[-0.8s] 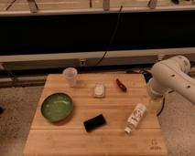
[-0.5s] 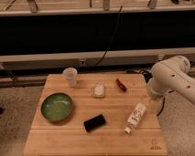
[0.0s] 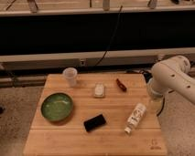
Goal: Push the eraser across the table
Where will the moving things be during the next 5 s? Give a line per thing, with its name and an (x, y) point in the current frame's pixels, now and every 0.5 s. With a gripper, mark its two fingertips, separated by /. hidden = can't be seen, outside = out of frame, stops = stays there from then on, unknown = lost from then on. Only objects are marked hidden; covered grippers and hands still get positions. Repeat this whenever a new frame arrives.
robot's right gripper: (151, 112)/(145, 91) (151, 112)/(145, 91) (146, 114)/(140, 93) (142, 117)/(136, 95) (137, 121)/(130, 99) (135, 122)/(128, 101) (134, 123)/(127, 103) (133, 124)/(126, 104) (133, 125)/(125, 105) (130, 122)/(125, 109) (126, 117)/(126, 116)

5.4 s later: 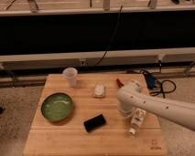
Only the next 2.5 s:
black eraser: (95, 123) (95, 123) (94, 123) (92, 124) (84, 127) (77, 130)
robot's right gripper: (122, 119)/(121, 117) (116, 120)/(116, 119) (112, 121)/(111, 120) (104, 122)/(104, 121) (94, 125)/(93, 124) (88, 127)/(87, 126)

